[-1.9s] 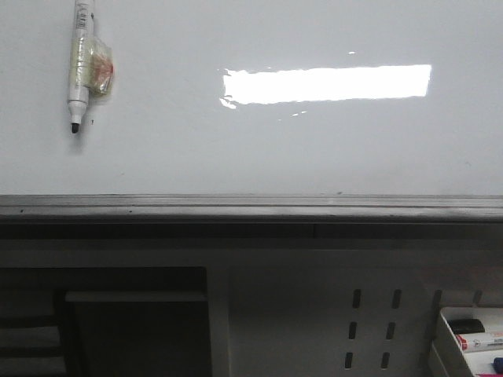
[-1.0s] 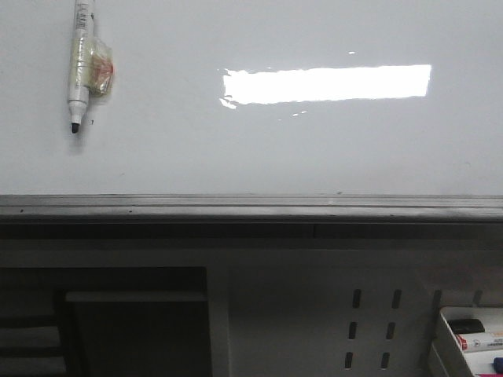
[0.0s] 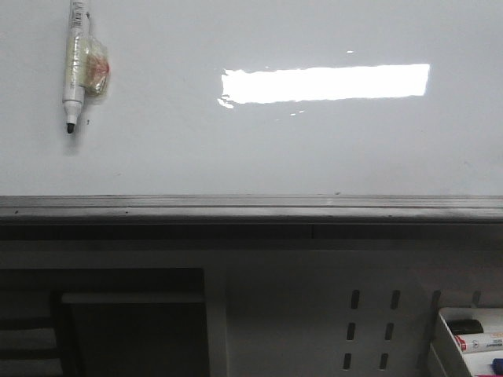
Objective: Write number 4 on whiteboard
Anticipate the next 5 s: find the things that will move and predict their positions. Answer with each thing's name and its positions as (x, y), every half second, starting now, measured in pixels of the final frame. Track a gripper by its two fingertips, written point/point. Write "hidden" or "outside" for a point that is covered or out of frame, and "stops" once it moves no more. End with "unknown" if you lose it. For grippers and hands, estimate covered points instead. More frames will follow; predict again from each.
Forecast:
white marker with taped red magnet: (85, 60) (85, 60) (85, 60) (85, 60) (88, 58) (157, 57) (258, 61) (303, 80) (302, 78) (300, 76) (300, 65)
left gripper: outside outside (26, 35)/(0, 51) (87, 68)/(47, 79) (101, 77)/(74, 81) (165, 84)/(145, 84) (259, 101)/(236, 99) (289, 137)/(266, 131) (289, 132)/(266, 126) (288, 126)/(264, 121) (286, 123)/(263, 118)
right gripper: outside outside outside outside outside outside (466, 0)/(459, 37) (369, 1)/(385, 46) (314, 7)/(348, 62) (300, 26)/(332, 68) (309, 37)/(332, 57)

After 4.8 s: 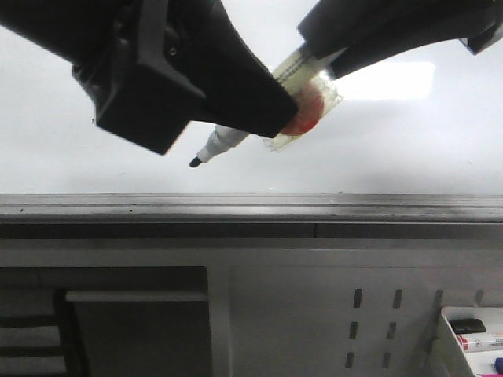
white marker with taped red magnet: (299, 75) (301, 51) (303, 26) (305, 2) (281, 47) (321, 49) (358, 39) (318, 43) (310, 81) (299, 42) (295, 43)
left gripper: (286, 123)/(263, 118) outside outside outside outside outside outside outside outside (231, 21)/(190, 16) (304, 63)/(256, 57)
right gripper: (307, 42)/(331, 66) (312, 28)/(333, 44) (317, 14)/(335, 22) (322, 0)/(336, 0) (286, 32)/(305, 37) (328, 28)/(348, 34) (368, 14)/(388, 19) (322, 21)/(343, 26) (324, 54)/(345, 60) (333, 2)/(353, 13) (333, 0)/(353, 13)

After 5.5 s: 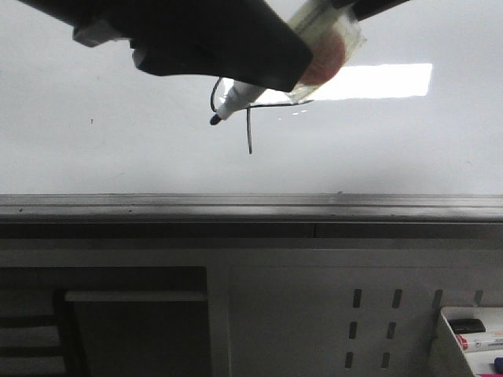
white marker with taped red magnet: (299, 45) (229, 27) (103, 18) (81, 36) (105, 51) (110, 51) (114, 52) stops
left gripper: (302, 74)/(275, 69) (235, 42)/(213, 41) (114, 26)/(96, 29) (96, 48)/(77, 52) (118, 68)/(99, 71) (122, 69)/(103, 72) (130, 62)/(98, 66) (141, 43)/(77, 51) outside outside outside

